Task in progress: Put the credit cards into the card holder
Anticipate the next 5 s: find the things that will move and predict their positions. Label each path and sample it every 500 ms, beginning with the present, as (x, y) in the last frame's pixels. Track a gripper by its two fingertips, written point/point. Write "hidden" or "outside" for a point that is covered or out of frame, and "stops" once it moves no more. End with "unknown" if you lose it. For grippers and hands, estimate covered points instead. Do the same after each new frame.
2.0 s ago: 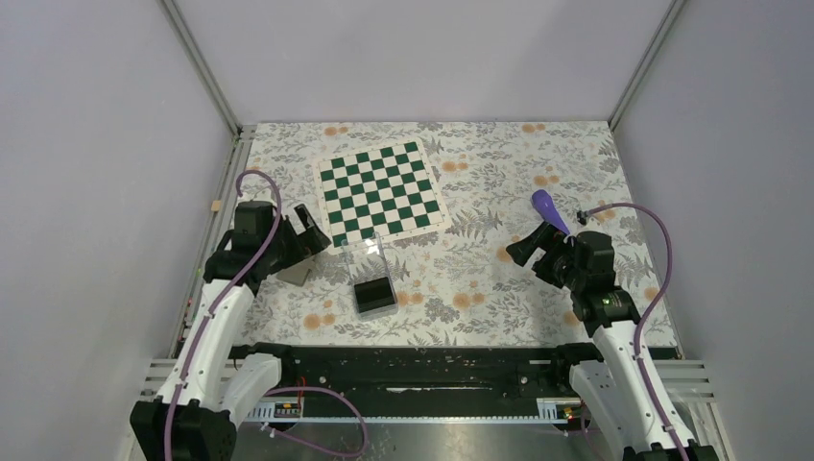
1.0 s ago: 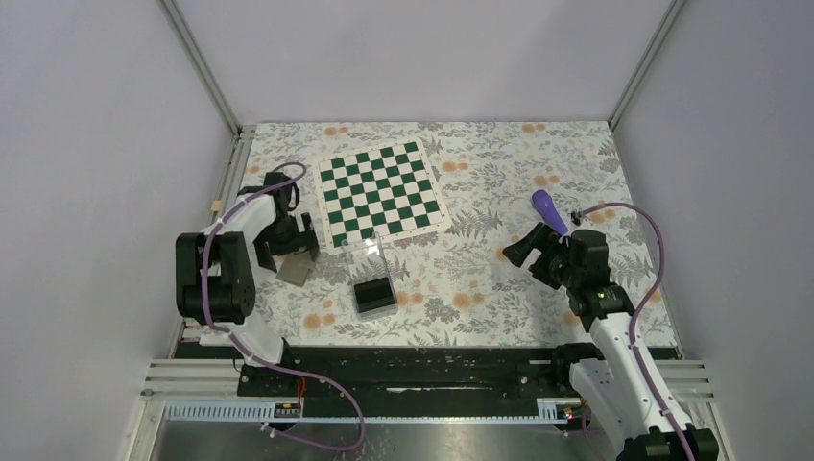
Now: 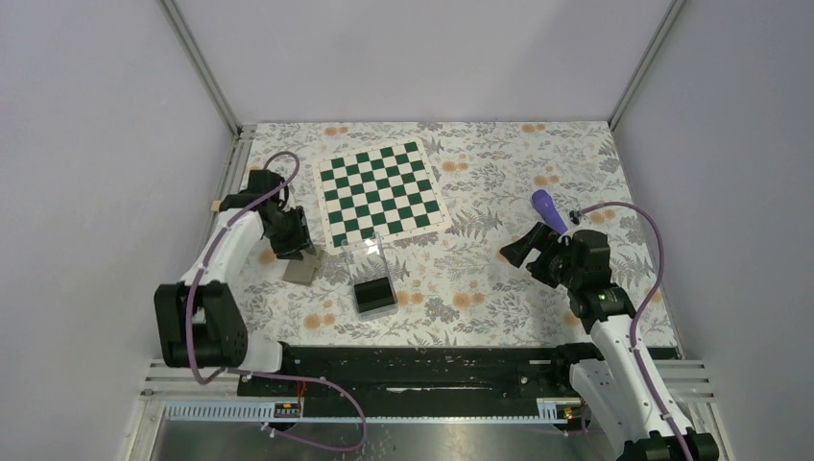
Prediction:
grey card holder with blue sleeves: (303, 267) (303, 267) (303, 267) (304, 263) (310, 251) (394, 236) (431, 243) (430, 251) (427, 256) stops
robot's left gripper: (303, 257)/(314, 253) (292, 258)/(322, 250) (289, 271)/(321, 270) (305, 270)/(307, 270) (310, 249)/(311, 249) (399, 248)/(400, 248) (421, 254)/(421, 253) (418, 261)/(418, 261) (415, 266)/(415, 266) (407, 264)/(407, 264) (415, 268)/(415, 268)
robot's right gripper: (502, 250)/(526, 263) (499, 253)/(523, 266) (498, 255)/(522, 269) (498, 256)/(521, 270) (492, 254)/(514, 264) (472, 254)/(483, 258) (447, 256)/(442, 257) (448, 263)/(445, 260) (451, 266)/(452, 260) (457, 265)/(458, 254) (446, 265)/(444, 261)

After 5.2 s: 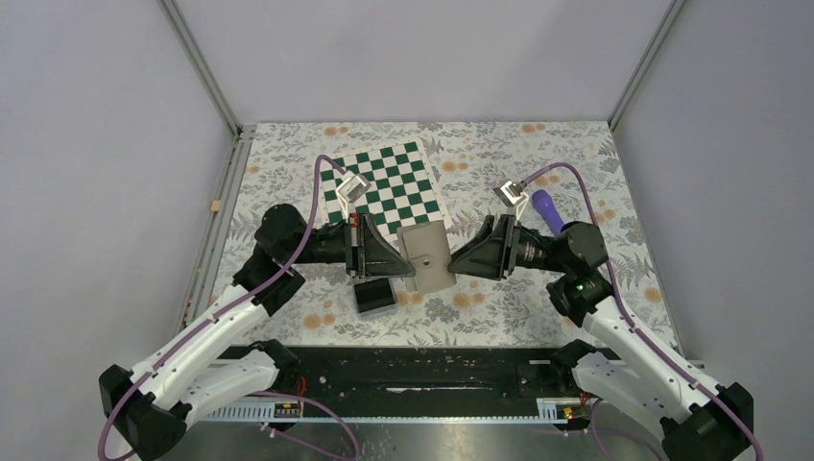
grey card holder with blue sleeves: (427, 257) (430, 260) (441, 262) (459, 262) (462, 265) stops
robot's left gripper: (417, 268)/(416, 269) (421, 272)/(420, 273) (398, 253)/(423, 255) (414, 265)/(452, 275) (428, 264)/(459, 271) (431, 256)/(462, 261) (438, 261)/(461, 265) (439, 270)/(449, 272) (400, 280)/(424, 285) (423, 271)/(447, 274) (434, 263)/(448, 264)
robot's right gripper: (448, 265)/(443, 262) (440, 275)/(440, 275) (446, 270)/(446, 270) (462, 276)/(462, 276) (464, 277)/(464, 277) stops

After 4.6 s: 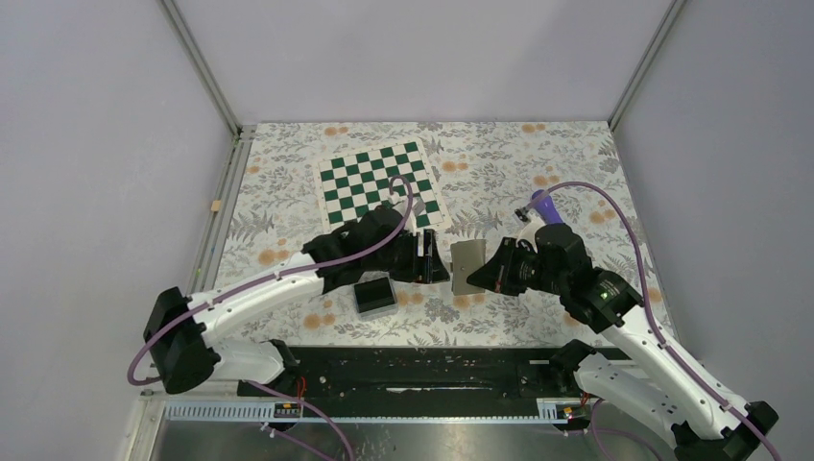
grey card holder with blue sleeves: (468, 267) (468, 267) (463, 270) (446, 279) (432, 289) (424, 302) (409, 298) (408, 307) (398, 311) (401, 325) (409, 308)
robot's left gripper: (426, 273)/(448, 275) (439, 264)/(450, 265) (444, 270)/(445, 270) (417, 257)/(418, 258) (402, 267)/(402, 268) (405, 290)/(406, 291) (397, 293)/(397, 294) (382, 294)/(382, 296) (378, 301)/(377, 303) (376, 298)/(375, 300) (384, 243)/(397, 287)
robot's right gripper: (470, 279)/(470, 279) (469, 279)/(469, 279) (469, 279)/(469, 279) (470, 276)/(497, 274) (456, 282)/(478, 265) (434, 296)/(446, 269) (432, 294)/(440, 256) (422, 300)/(420, 256) (396, 304)/(387, 270) (396, 299)/(396, 297) (412, 280)/(412, 280)

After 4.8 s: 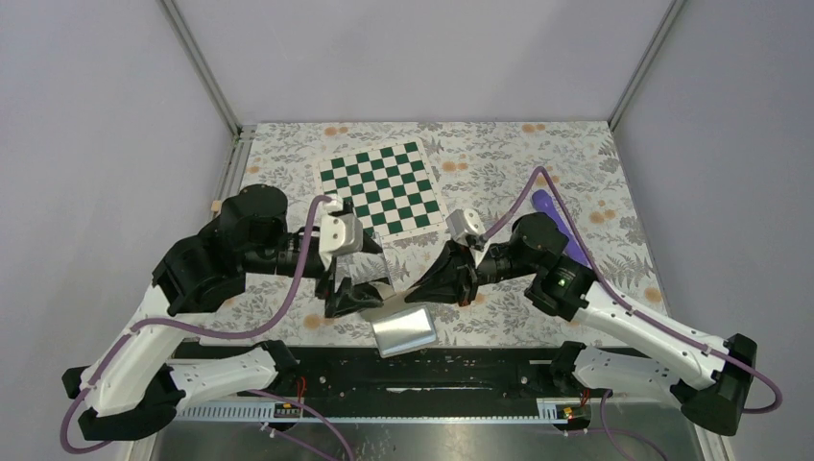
grey card holder with blue sleeves: (399, 323) (425, 283) stops
robot's left gripper: (383, 251)/(385, 300) (394, 239)/(411, 271) (411, 252)/(422, 278) (419, 272)/(419, 273) (413, 259)/(419, 280) (385, 266)/(401, 283) (386, 271)/(403, 285) (395, 263)/(408, 279) (405, 259)/(415, 275) (415, 268)/(416, 269) (415, 267)/(416, 268)
robot's right gripper: (404, 295)/(404, 295) (431, 256)/(431, 256) (437, 262)/(437, 262) (433, 270)/(437, 264) (430, 273)/(430, 273) (439, 270)/(439, 270) (438, 270)/(438, 270) (437, 273)/(437, 273) (432, 275)/(432, 275) (431, 276)/(436, 271) (440, 281)/(453, 266)

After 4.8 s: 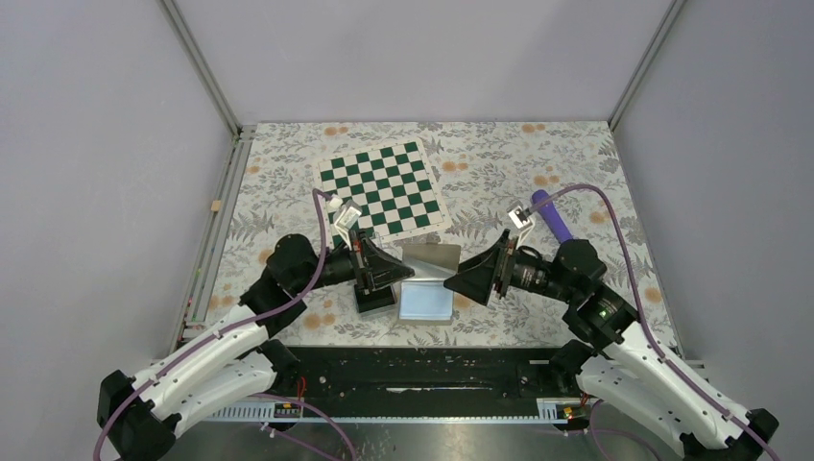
grey card holder with blue sleeves: (429, 283) (426, 294) (423, 300) (420, 290) (423, 276) (430, 274) (451, 281) (454, 284) (456, 287) (457, 291) (459, 295)
robot's left gripper: (414, 268)/(414, 269) (418, 276)/(418, 277) (416, 283)/(418, 288) (407, 287)/(412, 305) (419, 289)/(420, 292) (409, 267)/(419, 284) (362, 254)/(384, 276) (367, 258)/(389, 278) (371, 258)/(393, 277) (371, 257)/(392, 277) (373, 265)/(398, 278)
robot's right gripper: (443, 279)/(454, 266) (435, 280)/(452, 262) (433, 288)/(433, 288) (429, 282)/(429, 282) (426, 278)/(426, 278) (432, 279)/(432, 279) (459, 276)/(459, 276) (462, 265)/(462, 265) (464, 275)/(465, 276) (465, 283)/(476, 298) (475, 277)/(489, 286)

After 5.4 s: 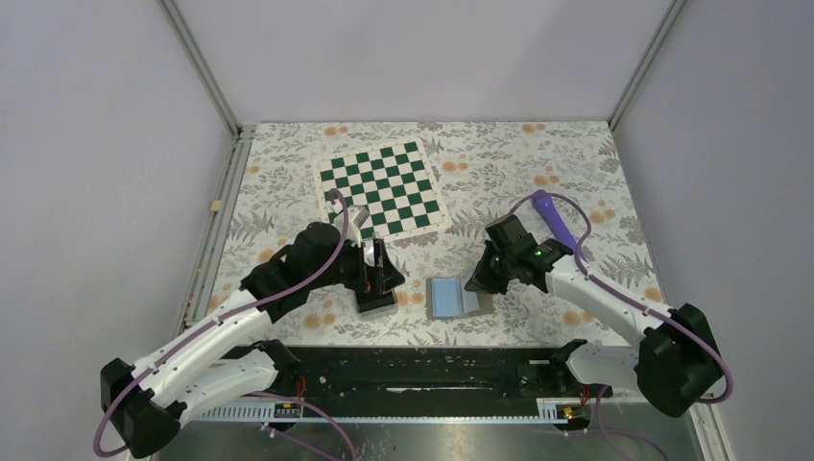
clear plastic box with black cards: (370, 278) (370, 278) (370, 278) (370, 278) (370, 278) (370, 278) (370, 278) (370, 278) (379, 271) (402, 254) (425, 237)
robot's left gripper: (375, 272)/(403, 277) (381, 273)/(407, 276) (431, 281)/(437, 282) (444, 299)/(445, 299) (440, 297)/(440, 297) (434, 270)/(446, 272) (370, 285)/(390, 292) (372, 303)/(383, 309) (380, 307)/(381, 308) (413, 258)/(414, 258) (444, 243)/(445, 243)
robot's right gripper: (466, 287)/(466, 287) (478, 292)/(478, 292) (479, 292)/(479, 292) (486, 302)/(486, 302) (487, 304)/(487, 304) (494, 304)/(494, 304) (488, 294)/(488, 294) (488, 292)/(488, 292) (495, 288)/(495, 288) stops

